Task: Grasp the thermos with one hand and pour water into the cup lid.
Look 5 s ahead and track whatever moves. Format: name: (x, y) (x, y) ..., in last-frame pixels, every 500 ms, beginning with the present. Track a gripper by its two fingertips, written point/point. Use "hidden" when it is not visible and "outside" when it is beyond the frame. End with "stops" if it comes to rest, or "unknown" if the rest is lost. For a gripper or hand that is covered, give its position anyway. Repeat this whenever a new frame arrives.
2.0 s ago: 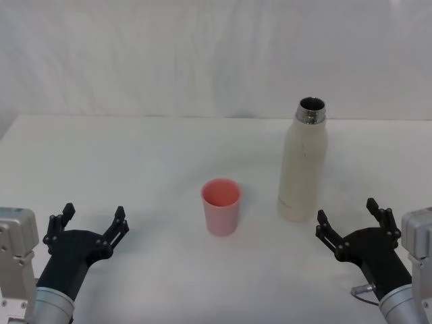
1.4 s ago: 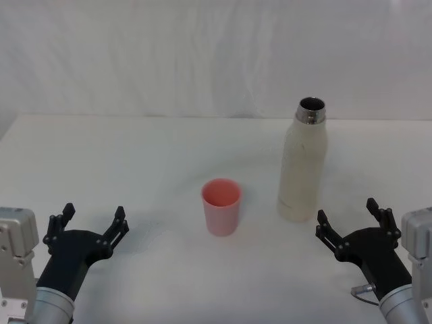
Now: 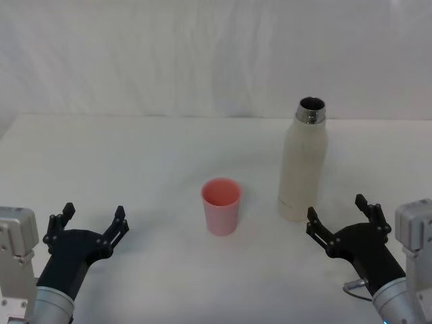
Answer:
robot's right gripper: (312, 210)/(358, 200) (312, 206)/(357, 196) (307, 201)/(348, 190) (299, 193)/(338, 183) (294, 182)/(332, 172) (289, 176)/(328, 166) (288, 173)/(327, 162) (286, 169)/(325, 158) (288, 167)/(327, 157) (286, 166)/(325, 155) (282, 163)/(321, 153)

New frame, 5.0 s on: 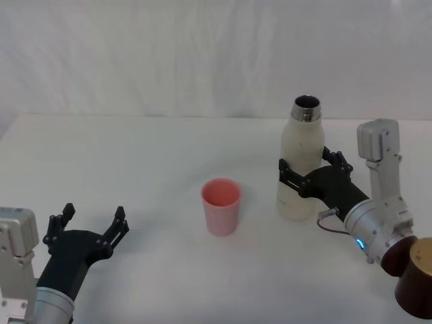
cream thermos bottle: (300, 160) (302, 160) (303, 159) (303, 159) (302, 159) (302, 159) (306, 156) (316, 148) (321, 145) (316, 149) (306, 155)
robot's right gripper: (282, 163)/(321, 153) (283, 163)/(322, 153) (285, 161)/(324, 151) (283, 159)/(321, 149) (283, 159)/(320, 150) (283, 159)/(320, 150) (284, 158)/(321, 148) (293, 150)/(331, 138) (302, 155)/(341, 135) (292, 161)/(329, 135) (285, 169)/(317, 139)

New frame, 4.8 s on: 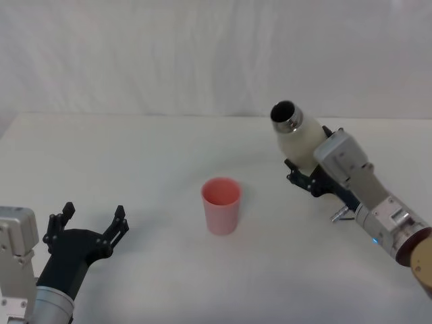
cream thermos bottle: (310, 151) (300, 161) (295, 163) (291, 165) (291, 168) (292, 169) (293, 168) stops
robot's right gripper: (288, 164)/(323, 135) (279, 175)/(308, 142) (277, 178)/(301, 143) (275, 181)/(294, 145) (276, 185)/(292, 148) (276, 188)/(289, 150) (278, 187)/(289, 150) (278, 186)/(287, 148) stops

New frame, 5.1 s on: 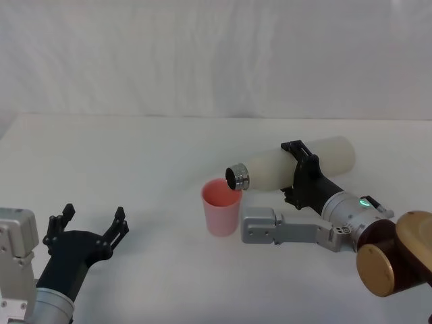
cream thermos bottle: (293, 165) (293, 164) (293, 162) (293, 162) (293, 161) (293, 161) (294, 160) (293, 158) (296, 152) (304, 143) (310, 140)
robot's right gripper: (280, 185)/(285, 148) (281, 183)/(284, 147) (280, 182)/(283, 146) (280, 182)/(283, 145) (280, 181)/(284, 145) (281, 182)/(284, 145) (281, 181)/(284, 145) (281, 181)/(283, 145) (277, 172)/(293, 135) (283, 159)/(310, 126) (289, 149)/(324, 123)

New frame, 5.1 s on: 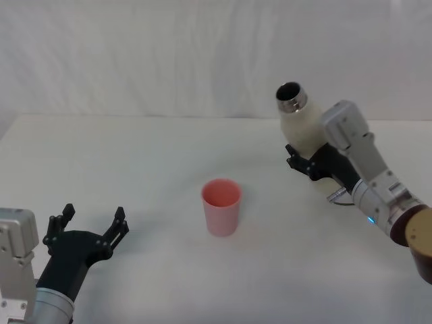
cream thermos bottle: (311, 140) (315, 141) (305, 148) (296, 149) (290, 151) (289, 155) (291, 157) stops
robot's right gripper: (291, 147)/(327, 122) (292, 147)/(331, 129) (284, 150)/(322, 138) (276, 150)/(313, 139) (269, 152)/(305, 141) (270, 156)/(306, 145) (272, 158)/(308, 148) (272, 158)/(307, 148) (271, 159)/(308, 148) (271, 159)/(308, 148) (273, 162)/(311, 151)

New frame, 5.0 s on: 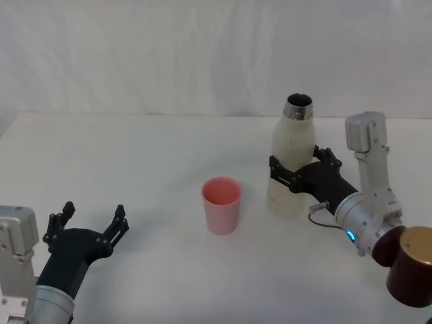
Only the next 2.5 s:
robot's right gripper: (273, 162)/(311, 151) (279, 164)/(317, 154) (286, 169)/(324, 159) (300, 185)/(339, 174) (296, 207)/(334, 195) (294, 209)/(331, 198)

